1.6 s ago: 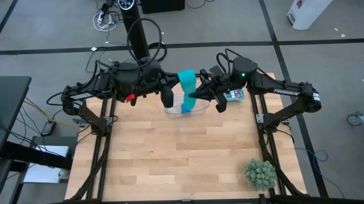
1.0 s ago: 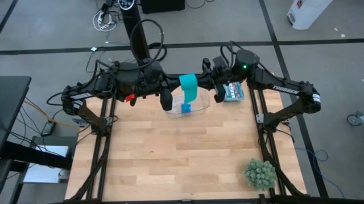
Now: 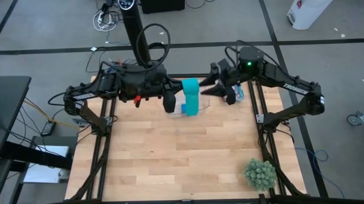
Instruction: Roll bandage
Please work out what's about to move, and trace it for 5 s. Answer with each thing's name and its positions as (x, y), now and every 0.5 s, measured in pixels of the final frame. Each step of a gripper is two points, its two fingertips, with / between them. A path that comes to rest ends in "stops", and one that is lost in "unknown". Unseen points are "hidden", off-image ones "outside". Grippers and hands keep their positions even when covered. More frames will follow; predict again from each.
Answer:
teal bandage roll: (191, 93) (192, 95) (193, 97) (193, 99) (193, 97) (193, 95) (199, 92) (197, 85) (193, 80) stops
robot's left gripper: (186, 83)/(187, 84) (189, 91)/(189, 92) (189, 89)/(189, 90) (188, 90)/(189, 90) (188, 88)/(189, 88) (187, 80)/(189, 83) (185, 78)/(186, 81) (187, 89)/(188, 93) (185, 95)/(188, 99) (187, 92)/(190, 96) (190, 91)/(191, 91)
robot's right gripper: (201, 93)/(198, 86) (201, 85)/(199, 75) (200, 90)/(198, 75) (194, 90)/(192, 78) (194, 89)/(194, 88) (196, 88)/(196, 88) (204, 81)/(204, 81) (197, 76)/(197, 76) stops

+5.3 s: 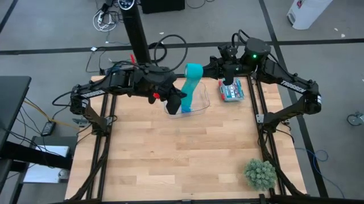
teal bandage roll: (192, 82) (192, 84) (193, 87) (193, 89) (195, 99) (194, 102) (197, 101) (193, 99) (188, 96) (183, 99) (183, 100)
robot's left gripper: (186, 95)/(186, 95) (185, 96)/(185, 96) (187, 97)/(187, 97) (186, 94)/(186, 94) (189, 90)/(190, 90) (190, 91)/(191, 95) (180, 88)/(183, 95) (178, 83)/(180, 91) (177, 84)/(179, 92) (179, 84)/(181, 93) (181, 90)/(181, 91)
robot's right gripper: (196, 72)/(196, 72) (196, 73)/(196, 73) (198, 66)/(198, 65) (198, 83)/(198, 83) (198, 100)/(198, 100) (197, 101)/(197, 101) (199, 97)/(199, 97) (195, 97)/(195, 97) (191, 91)/(191, 91) (186, 96)/(186, 96) (189, 95)/(188, 96)

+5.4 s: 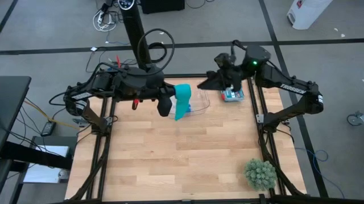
teal bandage roll: (183, 98) (186, 95) (188, 93) (189, 94) (190, 96) (191, 102) (191, 107) (192, 105) (193, 102) stops
robot's left gripper: (180, 88)/(180, 89) (183, 86)/(184, 86) (184, 85)/(184, 86) (187, 85)/(188, 86) (189, 92)/(189, 92) (189, 103)/(189, 103) (189, 105)/(189, 106) (191, 99)/(191, 99) (191, 96)/(191, 96) (191, 94)/(192, 94) (191, 93)/(191, 93)
robot's right gripper: (201, 89)/(198, 88) (197, 103)/(194, 99) (194, 105)/(192, 99) (190, 110)/(190, 109) (188, 89)/(188, 89) (190, 97)/(189, 95) (201, 103)/(199, 96) (203, 97)/(202, 86) (203, 96)/(202, 81) (197, 95)/(197, 82) (195, 92)/(195, 92)

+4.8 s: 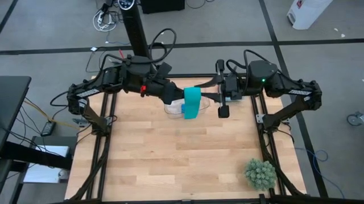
teal bandage roll: (192, 100) (192, 100) (191, 97) (195, 99) (196, 92) (198, 85) (198, 81) stops
robot's left gripper: (191, 93)/(191, 94) (191, 91)/(191, 92) (189, 88)/(191, 90) (189, 90)/(190, 92) (190, 88)/(190, 91) (190, 89)/(191, 92) (191, 85)/(192, 90) (187, 89)/(189, 94) (188, 89)/(189, 94) (189, 88)/(190, 92) (188, 86)/(188, 86)
robot's right gripper: (195, 95)/(195, 90) (195, 92)/(195, 92) (197, 92)/(197, 92) (201, 90)/(201, 90) (207, 82)/(207, 82) (204, 73)/(204, 73) stops

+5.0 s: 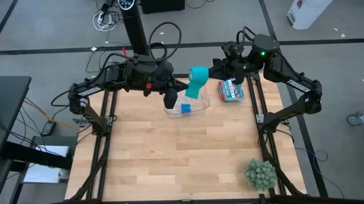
teal bandage roll: (197, 79) (198, 86) (200, 87) (202, 87) (203, 93) (198, 96) (194, 97) stops
robot's left gripper: (188, 86)/(188, 86) (187, 84)/(187, 85) (191, 87)/(192, 89) (192, 88)/(192, 93) (189, 83)/(189, 88) (180, 78)/(183, 84) (184, 87)/(186, 94) (185, 87)/(186, 94) (185, 87)/(187, 94) (188, 91)/(188, 92) (186, 88)/(186, 89)
robot's right gripper: (202, 75)/(202, 75) (204, 86)/(204, 86) (204, 84)/(204, 84) (206, 82)/(206, 82) (207, 91)/(207, 91) (202, 93)/(202, 93) (196, 93)/(196, 93) (196, 96)/(196, 96) (196, 98)/(196, 98) (196, 96)/(196, 97) (207, 89)/(205, 88)

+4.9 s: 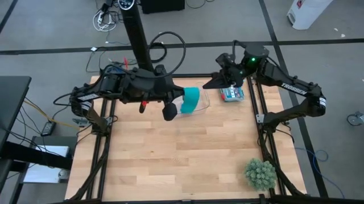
teal bandage roll: (191, 98) (192, 93) (193, 89) (195, 85) (197, 84) (196, 87) (195, 90) (195, 92) (195, 93) (195, 94) (202, 91)
robot's left gripper: (186, 90)/(187, 91) (185, 84)/(186, 85) (187, 82)/(187, 82) (189, 79)/(190, 80) (192, 84)/(193, 84) (191, 86)/(191, 86) (190, 93)/(190, 93) (190, 88)/(191, 88) (190, 89)/(190, 90) (191, 91)/(191, 91) (191, 88)/(192, 89)
robot's right gripper: (205, 88)/(204, 88) (202, 95)/(201, 94) (199, 98)/(198, 96) (197, 97)/(197, 97) (196, 80)/(196, 80) (200, 93)/(200, 89) (205, 87)/(205, 79) (205, 89)/(206, 75) (199, 91)/(199, 76) (195, 90)/(195, 88) (202, 89)/(202, 89)

